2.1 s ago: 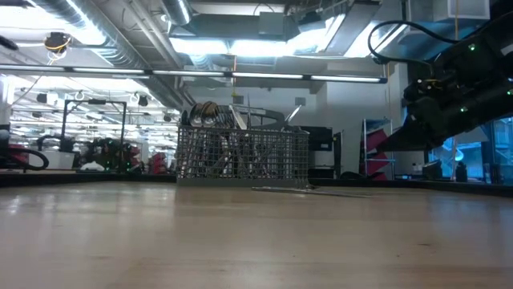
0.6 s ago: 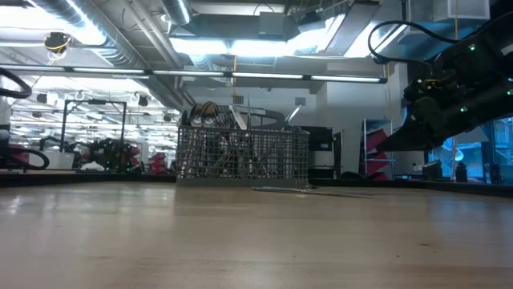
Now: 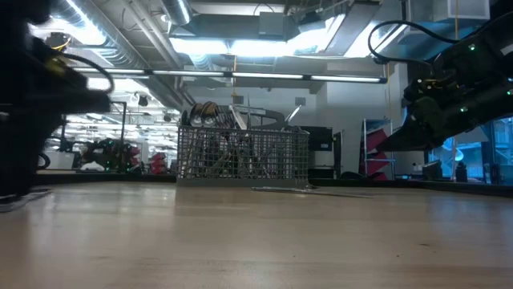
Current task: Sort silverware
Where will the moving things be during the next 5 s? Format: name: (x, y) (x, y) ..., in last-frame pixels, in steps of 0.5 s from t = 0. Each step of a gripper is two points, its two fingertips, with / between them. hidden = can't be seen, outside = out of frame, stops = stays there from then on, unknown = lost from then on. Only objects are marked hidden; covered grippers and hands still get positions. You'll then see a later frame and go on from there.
silver table knife: (22, 200) (75, 197) (78, 197) (88, 197) (90, 197) (107, 196) (120, 196) (126, 196) (132, 196) stops
robot's left gripper: (9, 193)/(24, 194) (69, 190)/(83, 190) (64, 191)/(80, 190) (84, 189)/(99, 187) (87, 189)/(102, 188) (101, 192)/(115, 191) (108, 192)/(122, 191) (118, 192)/(132, 190) (123, 191)/(137, 189) (104, 186)/(117, 185) (124, 189)/(136, 187)

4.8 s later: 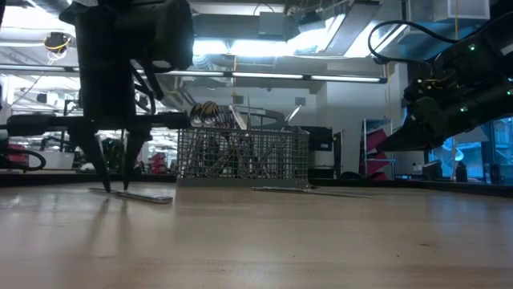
silver table knife: (131, 195) (135, 195) (130, 195) (125, 195) (120, 195) (155, 194) (158, 193) (158, 193) (158, 193) (158, 193) (166, 194)
robot's left gripper: (113, 188)/(126, 186) (124, 189)/(136, 187) (130, 191)/(142, 188) (132, 196)/(144, 193) (123, 198)/(125, 198) (160, 176)/(161, 176) (163, 173)/(165, 173) (163, 173)/(179, 170) (167, 173)/(184, 169) (159, 189)/(176, 186) (151, 203)/(160, 202)
robot's right gripper: (376, 151)/(376, 151) (376, 151)/(376, 151) (376, 151)/(376, 151) (376, 151)/(376, 151) (376, 151)/(376, 151) (376, 151)/(376, 151) (376, 151)/(376, 151) (376, 151)/(376, 151) (376, 151)/(376, 151) (363, 126)/(363, 126) (353, 83)/(353, 83)

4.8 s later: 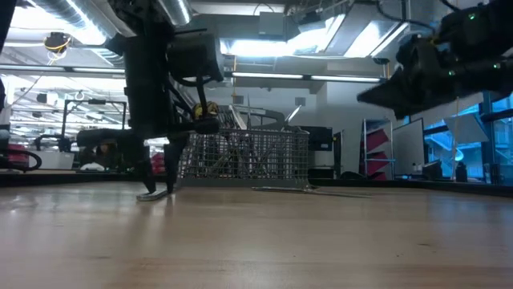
silver table knife: (158, 193) (178, 194) (198, 195) (228, 184) (268, 150) (291, 95) (272, 82) (266, 86) (262, 93) (260, 96) (260, 96)
robot's left gripper: (152, 199)/(167, 197) (161, 202)/(165, 202) (203, 196)/(207, 194) (224, 187)/(229, 185) (273, 151)/(277, 147) (286, 88)/(289, 84) (268, 80)/(271, 77) (267, 80)/(270, 79) (262, 94)/(265, 94) (258, 105)/(260, 104) (259, 108)/(263, 107)
robot's right gripper: (356, 100)/(356, 100) (353, 85)/(353, 85) (358, 108)/(358, 108) (367, 130)/(367, 130) (364, 146)/(364, 147) stops

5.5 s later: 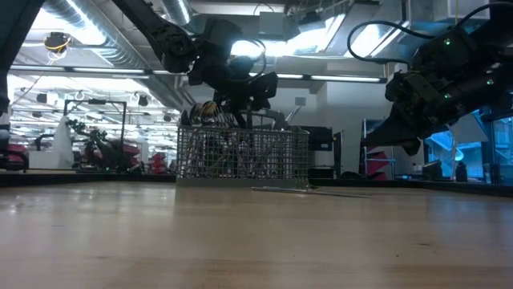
silver fork: (327, 192) (327, 192) (327, 192) (327, 192) (327, 192) (327, 192) (327, 192) (329, 192) (330, 191) (332, 189) (337, 178)
robot's left gripper: (260, 108)/(269, 105) (277, 73)/(286, 70) (296, 91)/(304, 88) (282, 128)/(293, 119) (249, 147)/(262, 140) (219, 153)/(233, 148) (220, 151)/(233, 146) (220, 151)/(234, 146) (220, 151)/(234, 146) (220, 151)/(234, 146) (221, 140)/(234, 135)
robot's right gripper: (362, 143)/(362, 144) (362, 143)/(362, 143) (360, 142)/(360, 142) (338, 131)/(336, 130) (318, 170)/(313, 165) (315, 179)/(308, 174) (313, 178)/(306, 173) (315, 192)/(307, 187) (334, 200)/(326, 196) (343, 202)/(343, 202) (344, 188)/(344, 188)

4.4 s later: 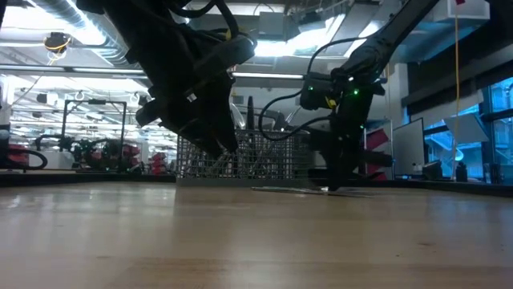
silver fork: (331, 191) (336, 180) (341, 168) (281, 106) (244, 48) (231, 88) (228, 129) (230, 144) stops
robot's left gripper: (220, 151)/(234, 146) (221, 147)/(234, 142) (187, 96)/(198, 92) (137, 46)/(146, 41) (129, 69)/(133, 64) (140, 81)/(141, 81) (144, 85)/(144, 85) (144, 86)/(144, 85) (144, 85)/(145, 85) (155, 88)/(155, 87) (167, 90)/(167, 90)
robot's right gripper: (342, 202)/(341, 201) (343, 192)/(343, 192) (334, 170)/(334, 170) (269, 94)/(269, 94) (244, 45)/(244, 45) (224, 76)/(224, 76) (221, 96)/(222, 96) (221, 89)/(224, 90) (250, 75)/(253, 76) (291, 97)/(293, 100) (315, 165)/(316, 165)

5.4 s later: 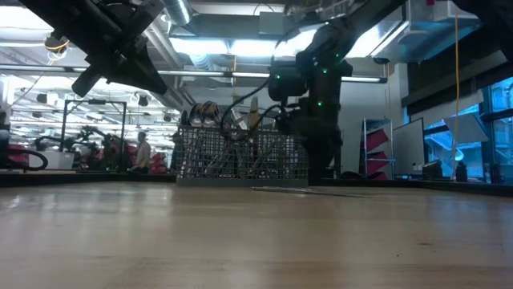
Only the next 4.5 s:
silver table knife: (309, 193) (309, 193) (309, 193) (309, 193) (309, 193) (308, 193) (307, 193) (307, 193) (302, 194) (296, 197)
silver table knife: (309, 190) (309, 190) (312, 190) (311, 190) (310, 190) (309, 190) (307, 190) (305, 190) (300, 191) (293, 194)
robot's left gripper: (167, 90)/(167, 90) (167, 90)/(167, 90) (167, 90)/(167, 90) (167, 90)/(167, 90) (167, 90)/(167, 90) (167, 90)/(167, 90) (167, 90)/(167, 90) (167, 90)/(167, 90) (197, 81)/(197, 81) (248, 118)/(249, 117)
robot's right gripper: (316, 181)/(318, 181) (303, 180)/(306, 180) (311, 192)/(313, 192) (312, 197)/(313, 197) (314, 200)/(314, 200) (310, 200)/(313, 200) (312, 205)/(314, 203) (309, 205)/(309, 205) (305, 207)/(305, 207) (304, 212)/(304, 212)

